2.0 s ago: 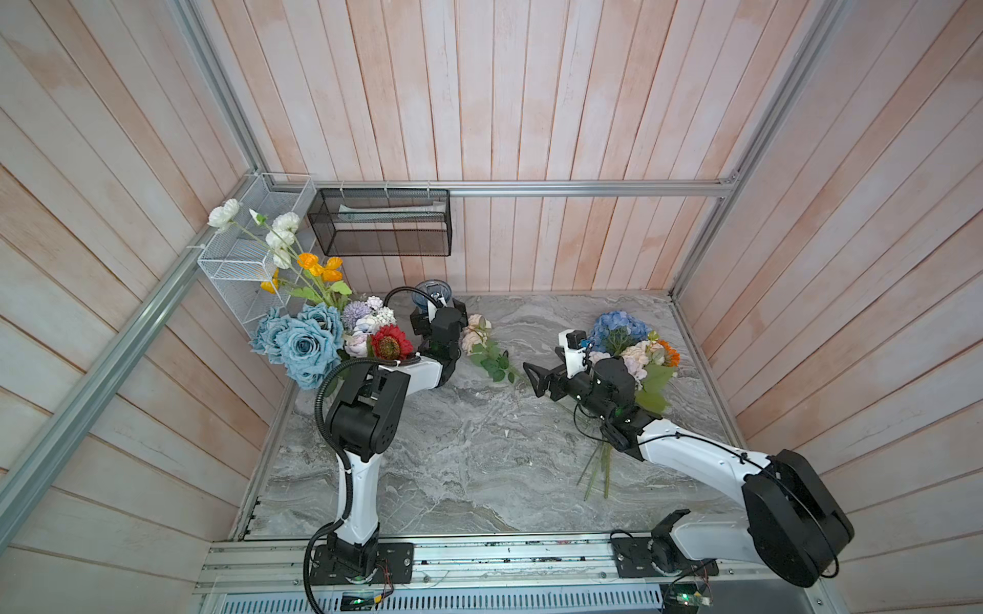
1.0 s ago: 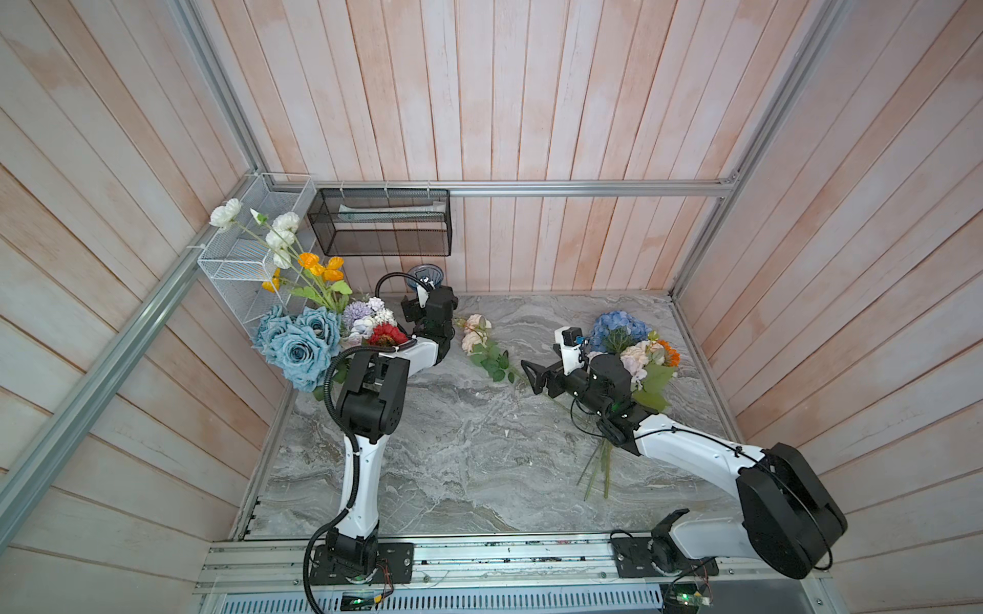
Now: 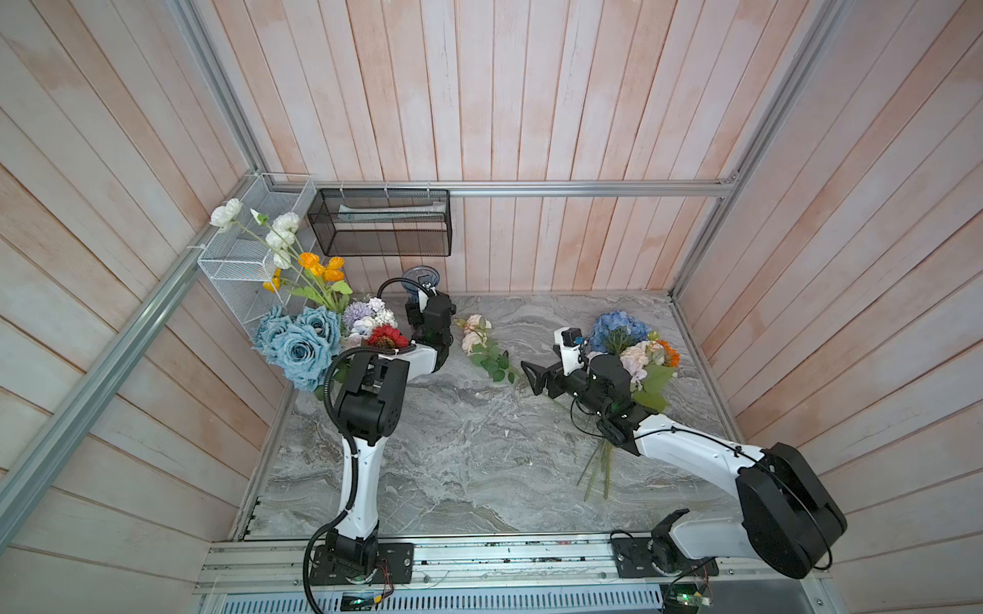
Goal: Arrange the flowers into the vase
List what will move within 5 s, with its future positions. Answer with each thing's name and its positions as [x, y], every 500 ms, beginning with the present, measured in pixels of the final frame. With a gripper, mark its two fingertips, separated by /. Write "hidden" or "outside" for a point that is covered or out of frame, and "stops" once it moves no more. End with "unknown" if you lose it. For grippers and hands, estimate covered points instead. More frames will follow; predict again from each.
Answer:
blue and purple glass vase: [427, 305] [452, 332] [465, 366] [500, 395] [517, 398] stops
peach rose stem with green leaves: [496, 358] [496, 358] [505, 356] [504, 356] [504, 356] [504, 356] [504, 356] [507, 345] [526, 290] [544, 235] [567, 166]
robot's left gripper: [411, 298]/[436, 293] [437, 321]/[463, 320] [448, 355]/[475, 355] [490, 380]/[518, 385] [498, 383]/[538, 391] [492, 386]/[532, 396] [486, 386]/[528, 398] [481, 377]/[522, 389] [450, 352]/[490, 356] [447, 337]/[486, 338] [444, 345]/[481, 345]
robot's right gripper: [522, 363]/[552, 348] [522, 363]/[552, 349] [531, 365]/[563, 352] [546, 358]/[580, 349] [565, 343]/[593, 337] [538, 352]/[553, 347] [525, 372]/[538, 366] [527, 382]/[535, 377] [531, 377]/[532, 377] [548, 311]/[549, 311] [560, 243]/[561, 243]

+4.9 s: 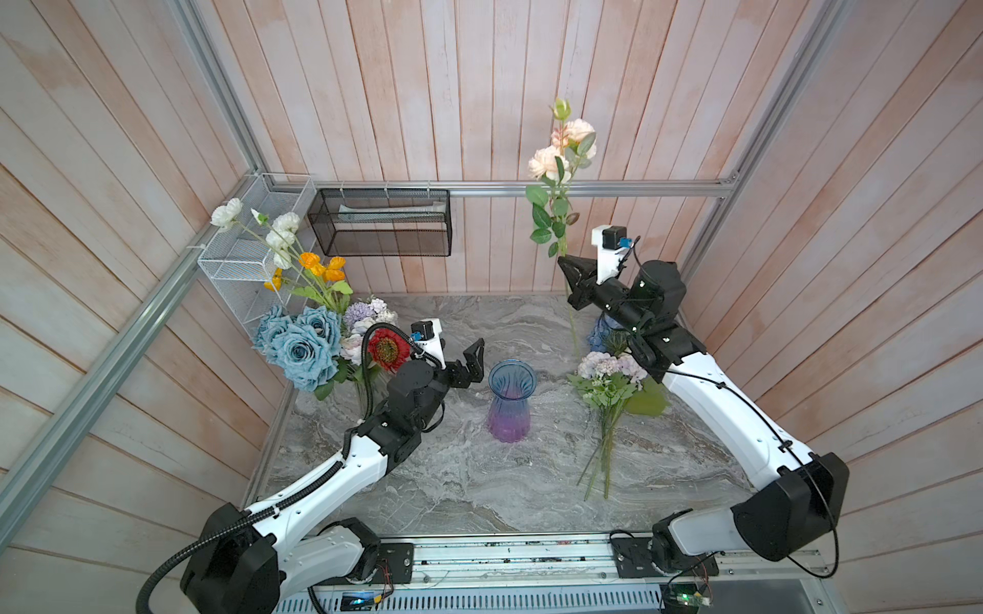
peach rose stem with green leaves: [559, 190] [546, 147] [488, 229] [487, 293] [503, 316] stops
robot's left gripper: [445, 341]/[482, 342] [448, 357]/[482, 357] [442, 354]/[477, 352] [443, 356]/[478, 356] [444, 359]/[479, 360] [452, 359]/[486, 362] [459, 355]/[494, 362] stops
robot's right gripper: [559, 258]/[560, 257] [539, 216]/[540, 215] [488, 312]/[489, 311] [496, 349]/[497, 348] [503, 361]/[510, 355] [532, 352]/[542, 346] [624, 364]/[635, 369] [635, 398]/[641, 404] [631, 393]/[636, 399] [628, 396]/[632, 402] [625, 396]/[628, 401]

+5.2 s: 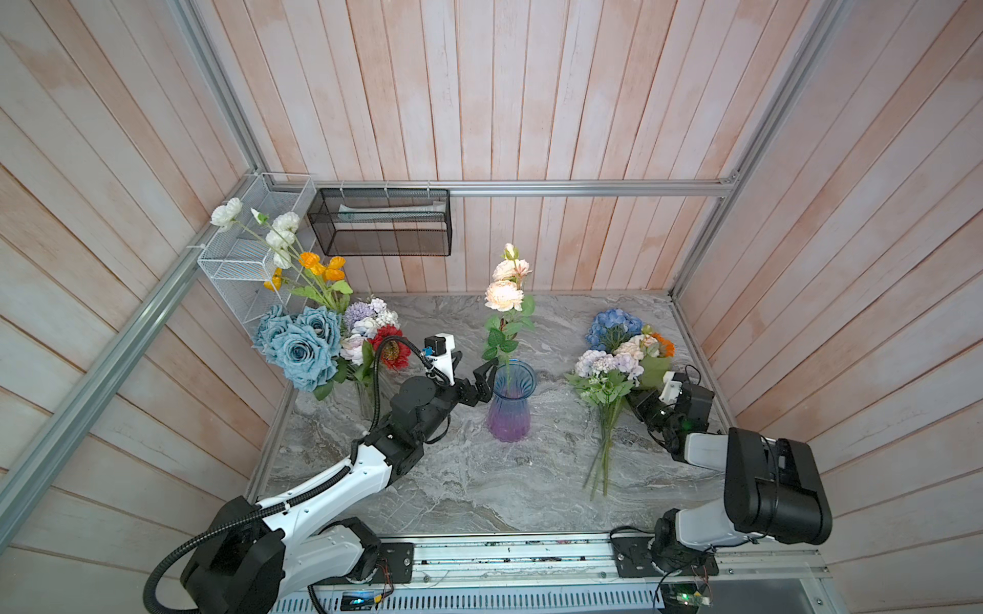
orange flower stem: [642, 381] [647, 348] [671, 304] [671, 214] [631, 161] [538, 178] [491, 268] [482, 314] [483, 320] [456, 332] [456, 332]
robot's left gripper: [462, 354]/[497, 361] [461, 352]/[496, 360] [458, 351]/[493, 358] [449, 346]/[484, 353] [448, 348]/[482, 354] [444, 350]/[478, 355] [445, 351]/[479, 356] [447, 351]/[480, 360] [457, 353]/[488, 364] stops
robot's right gripper: [625, 391]/[626, 393] [630, 370]/[631, 371] [651, 338]/[652, 338] [640, 274]/[641, 274] [611, 214]/[612, 214] [525, 261]/[526, 260] [496, 323]/[496, 322] [494, 353]/[495, 352] [496, 364]/[501, 358] [521, 351]/[528, 346] [593, 359]/[601, 360]

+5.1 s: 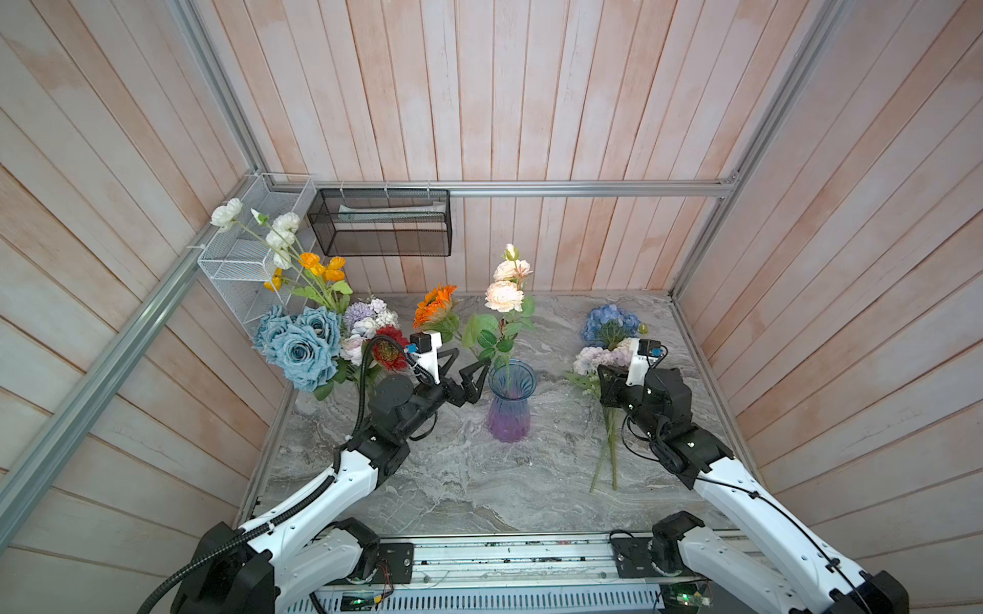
pale pink peony stem: [622, 378] [622, 378] [630, 368] [642, 352] [658, 329] [667, 265] [624, 197] [567, 160] [523, 214] [487, 279] [478, 313]
robot's right gripper: [600, 366]/[607, 367] [631, 398]/[636, 402] [617, 402]/[623, 408] [621, 398]/[621, 399] [644, 370]/[645, 371] [670, 323]/[671, 323] [608, 269]/[609, 268] [559, 245]/[560, 244] [523, 292]/[524, 291] [503, 336]/[504, 335] [499, 368]/[500, 366]

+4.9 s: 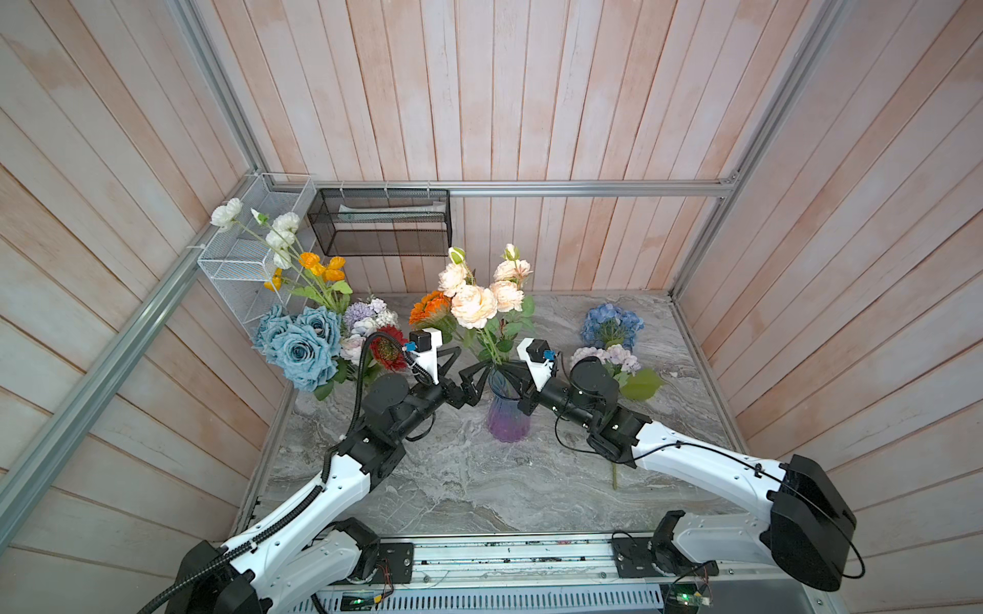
blue hydrangea stem: [616, 358] [616, 358] [616, 358] [616, 358] [616, 358] [616, 358] [616, 358] [619, 356] [630, 331] [642, 291] [659, 218]
robot's right gripper: [498, 366]/[499, 365] [505, 375]/[511, 369] [513, 373]/[524, 363] [560, 347]/[574, 343] [620, 382]/[631, 386] [620, 403]/[630, 409] [613, 408]/[620, 413] [610, 406]/[612, 408] [617, 388]/[619, 388] [628, 362]/[630, 363] [634, 313]/[636, 313]

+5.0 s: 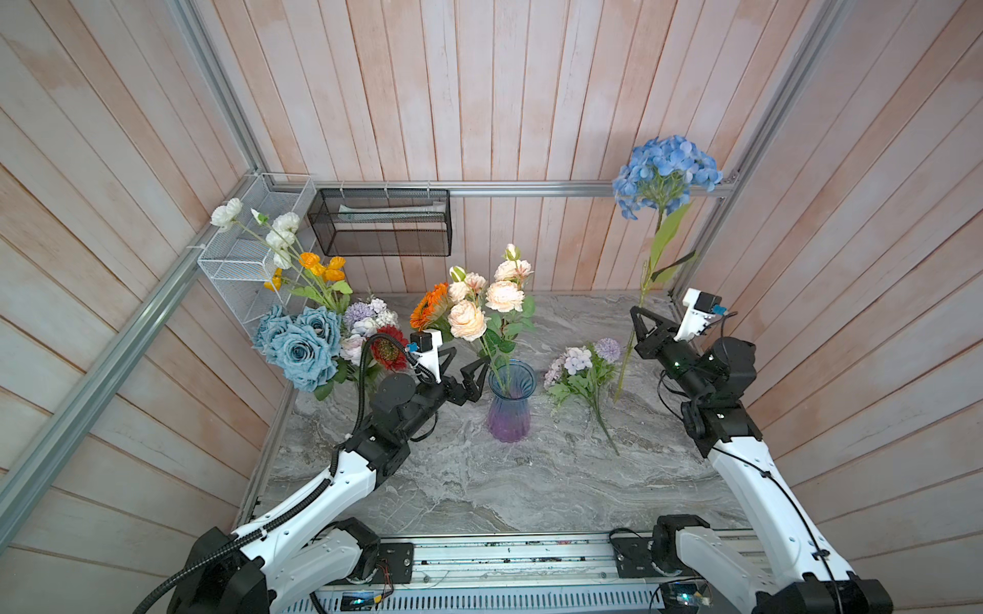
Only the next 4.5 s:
blue hydrangea stem: [660, 213] [617, 145] [524, 156] [501, 228] [486, 280] [474, 308] [473, 316] stops
robot's right gripper: [634, 309]/[635, 309] [589, 262]/[590, 261] [524, 291]/[525, 289] [511, 346]/[512, 344] [505, 369]/[506, 367] [504, 376]/[510, 366] [515, 372]/[525, 359] [569, 354]/[586, 348] [586, 389]/[602, 390] [579, 401]/[598, 401]

